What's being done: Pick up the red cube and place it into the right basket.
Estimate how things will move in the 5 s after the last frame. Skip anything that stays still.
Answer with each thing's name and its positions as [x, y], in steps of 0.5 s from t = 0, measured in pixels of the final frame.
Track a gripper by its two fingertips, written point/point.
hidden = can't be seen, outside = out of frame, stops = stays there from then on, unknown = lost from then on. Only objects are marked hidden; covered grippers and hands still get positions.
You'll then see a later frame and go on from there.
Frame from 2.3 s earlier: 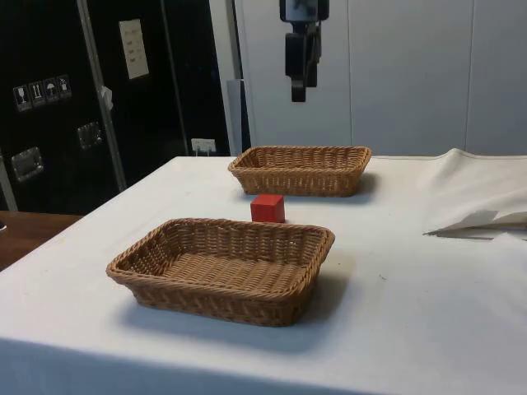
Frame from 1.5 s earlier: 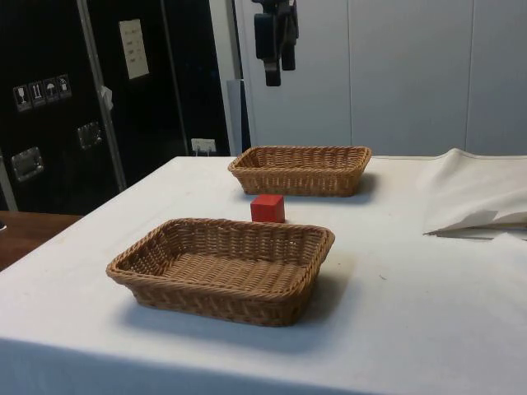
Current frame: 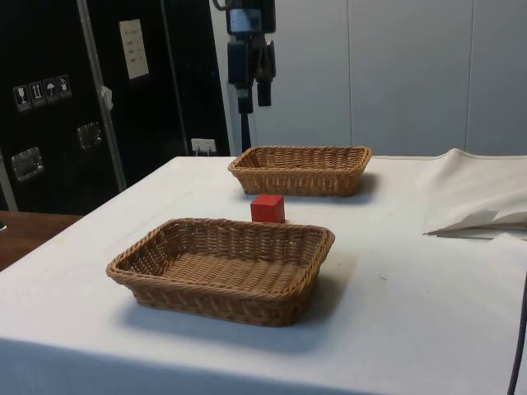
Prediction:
black two-finger gripper: [245, 113]/[264, 105] [239, 134]/[258, 128] [238, 155]/[257, 147] [243, 166]/[261, 156] [248, 176]/[265, 163] [252, 184]/[268, 168] [256, 189]/[272, 173] [257, 199]/[273, 182] [258, 210]/[274, 192] [259, 214]/[275, 196] [261, 218]/[275, 200]

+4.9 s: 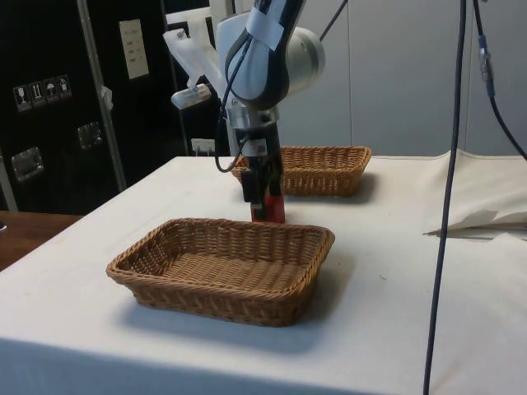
red cube: [268, 210] [268, 209] [263, 193] [261, 166] [260, 149] [264, 141] [269, 133] [273, 129] [282, 130] [287, 138] [292, 147]
black two-finger gripper: [260, 218]/[276, 199] [263, 219]/[273, 206] [259, 200]/[268, 189] [257, 174]/[266, 165] [256, 155]/[265, 147] [261, 146]/[269, 140] [266, 138]/[274, 132] [270, 134]/[278, 128] [279, 136]/[287, 130] [284, 144]/[292, 138] [288, 153]/[296, 146]

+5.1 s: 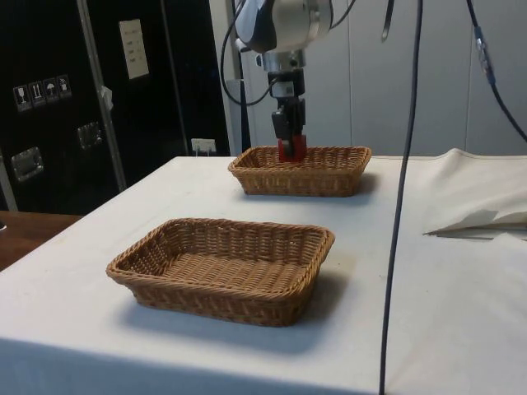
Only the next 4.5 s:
red cube: [292, 149] [294, 155] [295, 161] stops
black two-finger gripper: [289, 155]/[296, 148] [288, 161]/[299, 152] [288, 166]/[302, 156] [285, 159]/[301, 149] [280, 143]/[296, 134] [273, 125]/[289, 118] [264, 114]/[281, 107] [252, 106]/[269, 101] [240, 105]/[258, 100] [228, 103]/[248, 99]

